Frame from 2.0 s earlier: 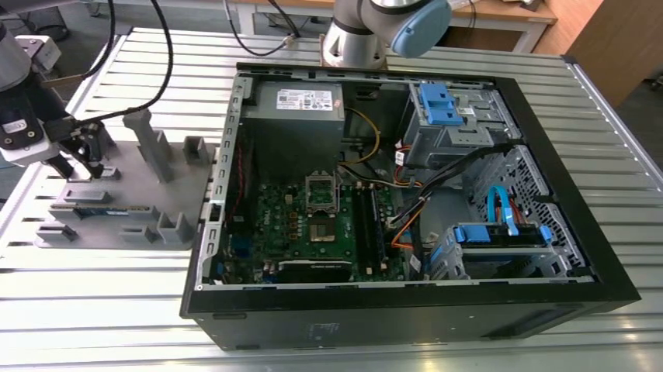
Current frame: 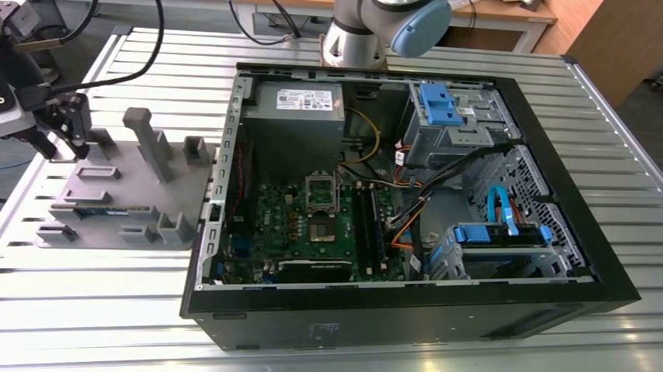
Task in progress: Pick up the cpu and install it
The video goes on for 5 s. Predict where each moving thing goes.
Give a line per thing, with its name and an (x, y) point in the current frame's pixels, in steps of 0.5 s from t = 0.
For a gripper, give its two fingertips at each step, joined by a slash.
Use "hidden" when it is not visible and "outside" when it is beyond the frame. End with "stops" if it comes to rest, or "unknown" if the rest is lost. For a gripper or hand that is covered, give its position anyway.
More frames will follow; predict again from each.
square silver CPU chip: (63, 154) (61, 152) (60, 150) (58, 149) (57, 147) (55, 145) (53, 143) (51, 141) (50, 139) (48, 135) (45, 133)
gripper: (90, 160)/(63, 161) (87, 157)/(60, 157) (86, 156)/(59, 156) (86, 155)/(58, 156) (85, 154)/(57, 154) (83, 152)/(56, 153) (82, 150)/(54, 150) (80, 148)/(52, 148) (78, 145)/(50, 146) (76, 143)/(47, 143) (74, 140)/(45, 141)

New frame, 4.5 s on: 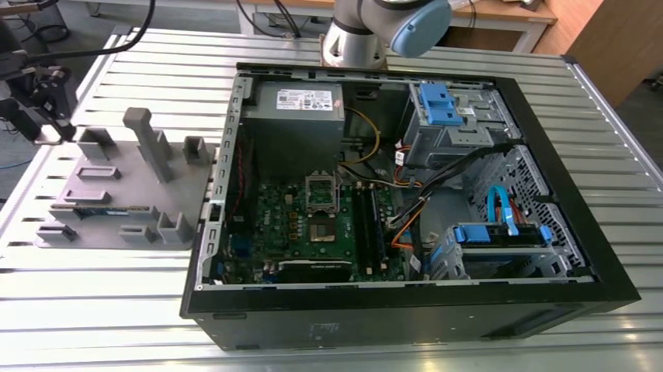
square silver CPU chip: (48, 135) (45, 133) (43, 131) (40, 128) (37, 125) (35, 122) (33, 118) (31, 117) (31, 117) (30, 116) (26, 111)
gripper: (76, 143)/(47, 143) (74, 140)/(45, 141) (72, 138)/(43, 138) (70, 135)/(40, 135) (68, 132)/(38, 132) (65, 129)/(35, 129) (63, 126)/(33, 127) (62, 124)/(31, 125) stops

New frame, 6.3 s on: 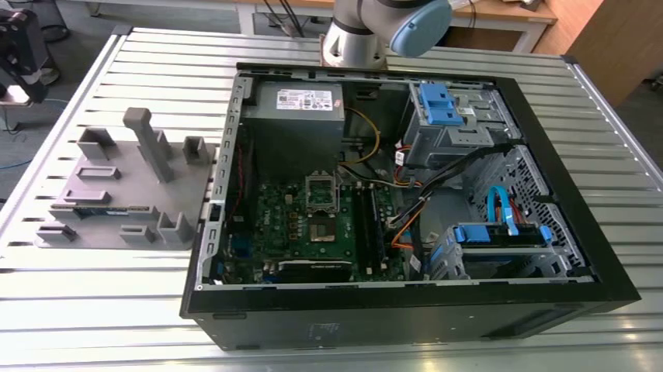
square silver CPU chip: (15, 96) (14, 95) (13, 94) (16, 94) (20, 94) (25, 95) (29, 95) (34, 95) (38, 95) (43, 95) (48, 95)
gripper: (47, 106)/(15, 106) (46, 104)/(13, 104) (46, 104)/(13, 104) (49, 104)/(16, 104) (53, 104)/(20, 104) (57, 104)/(24, 104) (61, 104)/(29, 104) (65, 104)/(33, 104) (69, 104)/(37, 105) (73, 104)/(41, 105) (78, 104)/(46, 105)

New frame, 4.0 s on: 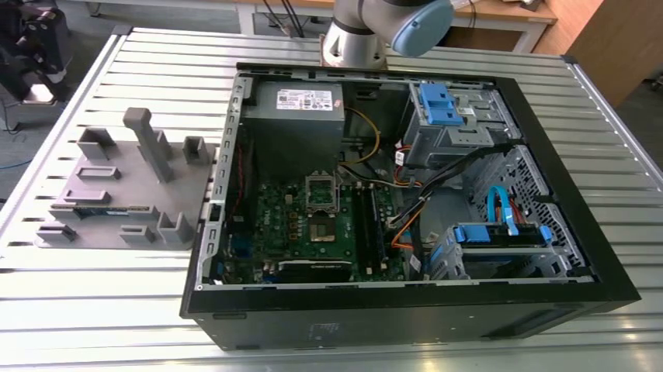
square silver CPU chip: (38, 95) (43, 95) (48, 95) (54, 96) (59, 96) (63, 96) (68, 96) (74, 97) stops
gripper: (69, 104)/(37, 105) (73, 104)/(41, 105) (78, 104)/(46, 105) (83, 104)/(51, 105) (88, 104)/(56, 105) (92, 104)/(60, 105) (97, 105)/(65, 105) (102, 105)/(70, 105) stops

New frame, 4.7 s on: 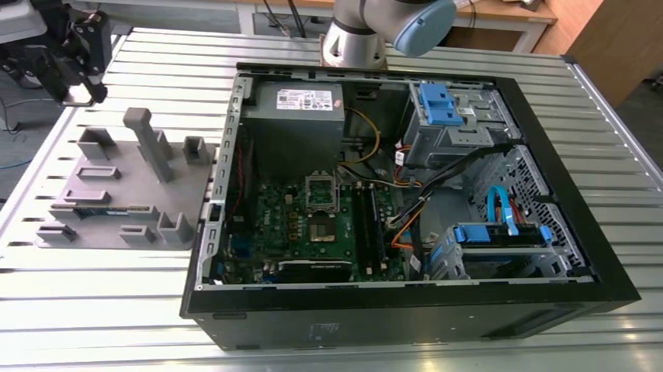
square silver CPU chip: (77, 97) (75, 94) (73, 91) (73, 89) (73, 89) (75, 89) (79, 89) (85, 89) (91, 89) (97, 90) (103, 90)
gripper: (105, 104)/(73, 105) (103, 102)/(71, 102) (102, 99)/(69, 100) (100, 97)/(68, 97) (100, 97)/(67, 97) (103, 97)/(70, 97) (107, 97)/(74, 97) (113, 97)/(80, 97) (118, 97)/(86, 98) (124, 97)/(92, 98) (130, 97)/(97, 98)

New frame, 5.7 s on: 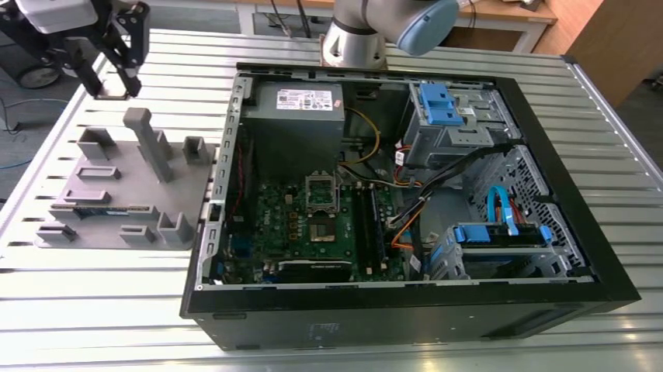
square silver CPU chip: (112, 90) (119, 90) (125, 90) (131, 91) (135, 91) (137, 91) (139, 91) (140, 91) (142, 91) stops
gripper: (138, 97)/(106, 98) (144, 98)/(112, 98) (151, 98)/(118, 98) (156, 98)/(124, 98) (161, 98)/(128, 98) (162, 98)/(130, 98) (163, 98)/(131, 98) (165, 98)/(132, 98) stops

